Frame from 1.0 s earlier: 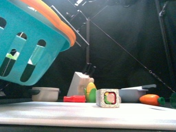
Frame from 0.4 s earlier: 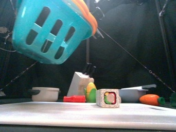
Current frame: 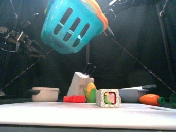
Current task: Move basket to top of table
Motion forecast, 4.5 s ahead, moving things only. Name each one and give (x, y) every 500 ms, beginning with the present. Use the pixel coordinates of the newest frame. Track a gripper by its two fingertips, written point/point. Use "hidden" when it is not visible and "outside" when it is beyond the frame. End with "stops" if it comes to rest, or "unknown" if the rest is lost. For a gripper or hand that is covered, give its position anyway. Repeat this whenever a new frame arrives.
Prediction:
teal basket with orange rim: (74, 24) (93, 28) (99, 35) (101, 53) (103, 71) (106, 82) (106, 81) (107, 83) (109, 85) (109, 85)
gray bowl: (131, 96) (131, 96) (131, 96) (131, 96) (131, 96) (133, 96) (134, 96) (136, 96) (140, 96) (142, 96)
toy knife with gray handle: (139, 88) (139, 88) (139, 88) (139, 88) (139, 88) (141, 87) (142, 87) (145, 87) (150, 87) (151, 87)
right gripper: (91, 31)/(94, 33) (106, 34)/(108, 36) (112, 41)/(114, 43) (113, 55)/(115, 57) (114, 69)/(117, 70) (119, 75)/(121, 76) (118, 75)/(120, 76) (120, 77)/(123, 78) (124, 78)/(126, 79) (120, 77)/(128, 79)

